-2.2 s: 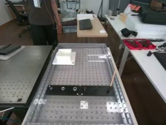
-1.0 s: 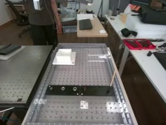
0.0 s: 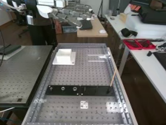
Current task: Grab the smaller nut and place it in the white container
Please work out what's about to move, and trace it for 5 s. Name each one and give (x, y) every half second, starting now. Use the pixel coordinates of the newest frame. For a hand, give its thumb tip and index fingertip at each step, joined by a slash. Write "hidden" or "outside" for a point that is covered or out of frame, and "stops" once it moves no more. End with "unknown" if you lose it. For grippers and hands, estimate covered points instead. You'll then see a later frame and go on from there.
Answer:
five-fingered robot hand: (71, 14)/(91, 10) (60, 34)/(79, 31) (52, 51)/(71, 50) (48, 67)/(65, 66) (47, 80)/(58, 79) (48, 83)/(54, 82) (49, 84)/(54, 83) (49, 85)/(54, 84) (49, 87)/(54, 86) stops
human hand in black glove on the left: outside outside (36, 9)/(37, 12) (34, 15)/(36, 18) (34, 20)/(36, 22) (34, 22)/(36, 23) (35, 23)/(37, 24) (35, 23)/(38, 25) (36, 24)/(38, 26) stops
bare human hand on the right: (55, 28)/(58, 30) (53, 28)/(55, 31) (51, 29)/(53, 32) stops

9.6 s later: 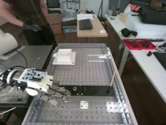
five-fingered robot hand: (50, 89)/(53, 88) (51, 88)/(54, 87) (54, 78)/(57, 77) (63, 57)/(66, 56) (64, 52)/(68, 52) (64, 51)/(70, 50) (67, 42)/(78, 39) (69, 34)/(84, 31) (70, 32)/(87, 28) (71, 31)/(88, 27) (71, 31)/(88, 28)
human hand in black glove on the left: (37, 25)/(40, 27) (38, 24)/(40, 26) (40, 18)/(42, 20) (47, 13)/(50, 15) (49, 13)/(51, 15) (49, 11)/(52, 12) outside outside outside outside outside
bare human hand on the right: (51, 30)/(52, 33) (51, 30)/(52, 33) (50, 29)/(52, 32) (49, 28)/(51, 31) (51, 28)/(53, 31) (60, 26)/(63, 28) (74, 25)/(79, 25) outside outside outside outside

